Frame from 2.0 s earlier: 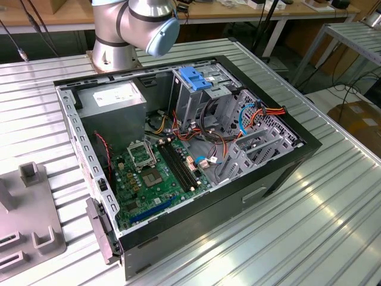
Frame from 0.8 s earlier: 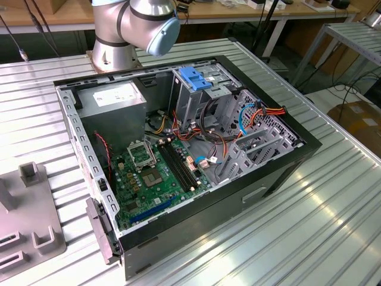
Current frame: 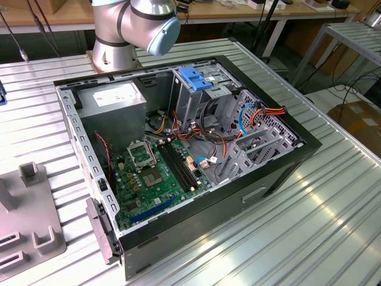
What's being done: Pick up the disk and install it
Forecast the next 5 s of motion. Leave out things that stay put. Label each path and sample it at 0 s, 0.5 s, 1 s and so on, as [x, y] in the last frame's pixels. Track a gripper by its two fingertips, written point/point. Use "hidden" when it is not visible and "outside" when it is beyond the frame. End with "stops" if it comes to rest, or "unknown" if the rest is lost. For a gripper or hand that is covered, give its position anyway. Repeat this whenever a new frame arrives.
hard disk in blue caddy: [2, 94] [6, 79] [11, 64] [17, 51] [29, 50] [41, 48] [56, 47] [78, 45] [95, 44] [108, 44] [116, 46]
gripper: outside outside outside outside outside [5, 29]/[7, 40] [27, 28]/[31, 39] [54, 26]/[59, 37] [72, 26]/[77, 36] [86, 26]/[92, 35] [101, 27]/[106, 37]

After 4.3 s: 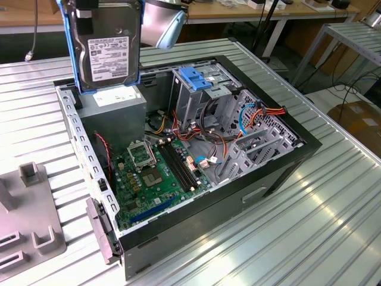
hard disk in blue caddy: [105, 44] [113, 45] [121, 46] [128, 48] [135, 52] [141, 55] [142, 55] [142, 56] [143, 57] stops
gripper: [81, 26]/[86, 35] [96, 26]/[102, 36] [103, 29]/[109, 38] [106, 31]/[112, 40] [113, 35]/[119, 44] [118, 40]/[125, 50] [119, 40]/[125, 50] [119, 41]/[126, 50] [120, 42]/[127, 52] stops

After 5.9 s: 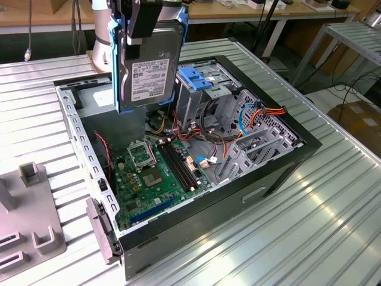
hard disk in blue caddy: [148, 64] [152, 69] [155, 74] [159, 79] [162, 84] [166, 87] [169, 90] [171, 93] [177, 93] [181, 93] [185, 93]
gripper: [126, 49]/[133, 60] [129, 54]/[136, 65] [133, 59]/[140, 70] [136, 63]/[144, 75] [140, 68]/[148, 80] [143, 72]/[151, 85] [146, 76]/[154, 89] [150, 79]/[158, 91] [155, 79]/[164, 91] [161, 78]/[170, 91] [165, 78]/[174, 90]

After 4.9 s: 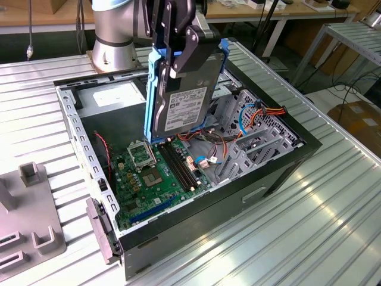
hard disk in blue caddy: [185, 93] [187, 92] [190, 92] [195, 91] [200, 93] [206, 93] [213, 92] [218, 93] [221, 94] [225, 95] [229, 96]
gripper: [164, 78]/[174, 90] [165, 78]/[175, 90] [166, 78]/[175, 90] [175, 76]/[185, 87] [181, 77]/[191, 88] [185, 79]/[195, 91] [196, 77]/[206, 89] [200, 77]/[210, 89] [204, 79]/[214, 91] [207, 80]/[218, 92] [212, 80]/[223, 92]

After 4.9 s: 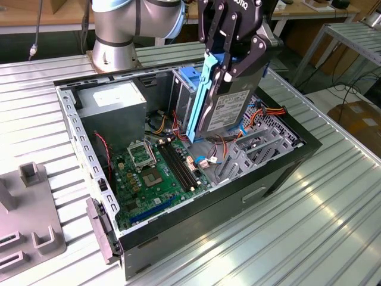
hard disk in blue caddy: [229, 95] [232, 97] [235, 99] [239, 102] [243, 103] [246, 104] [250, 103] [256, 102] [265, 101] [273, 100] [275, 102]
gripper: [212, 80]/[222, 92] [215, 82]/[226, 93] [218, 84]/[229, 96] [222, 87]/[233, 99] [227, 88]/[238, 100] [231, 89]/[242, 101] [231, 89]/[243, 101] [242, 88]/[254, 99] [253, 86]/[264, 97] [263, 85]/[274, 95] [266, 87]/[277, 98]

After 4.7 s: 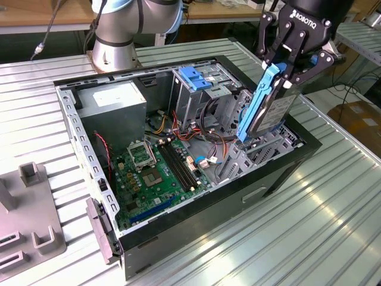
hard disk in blue caddy: [276, 99] [274, 103] [273, 106] [273, 110] [272, 113] [270, 116] [268, 120] [266, 123] [263, 128] [260, 132] [259, 134]
gripper: [266, 85]/[277, 95] [265, 89]/[276, 99] [265, 92]/[276, 103] [266, 95]/[277, 105] [264, 98]/[275, 108] [263, 101]/[273, 111] [261, 105]/[271, 115] [259, 108]/[269, 119] [257, 112]/[267, 123] [255, 117]/[264, 127] [253, 119]/[263, 129]

